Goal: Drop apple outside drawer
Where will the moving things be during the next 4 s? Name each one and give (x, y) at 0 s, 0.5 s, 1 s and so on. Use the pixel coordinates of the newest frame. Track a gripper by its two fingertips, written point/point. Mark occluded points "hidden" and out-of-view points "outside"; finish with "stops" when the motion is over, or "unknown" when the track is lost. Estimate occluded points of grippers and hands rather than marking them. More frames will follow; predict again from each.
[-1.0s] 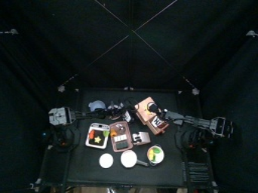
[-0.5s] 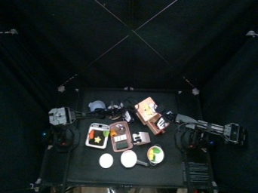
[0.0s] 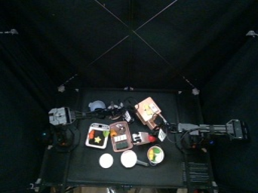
red apple: (152, 138) (170, 148) (167, 150) (166, 150) stops
robot's left gripper: (137, 108)/(139, 113) (136, 108)/(139, 113) (135, 109)/(138, 114) (134, 110)/(136, 115) (127, 118)/(129, 123) (124, 117)/(126, 123) (127, 109)/(130, 114) (135, 103)/(137, 106) (140, 102)/(142, 106)
robot's right gripper: (150, 136)/(152, 130) (149, 141)/(151, 136) (158, 147)/(159, 142) (166, 152)/(168, 147) (164, 148)/(169, 143) (164, 145)/(169, 139) (162, 136)/(167, 131) (161, 134)/(167, 130) (160, 134)/(166, 130)

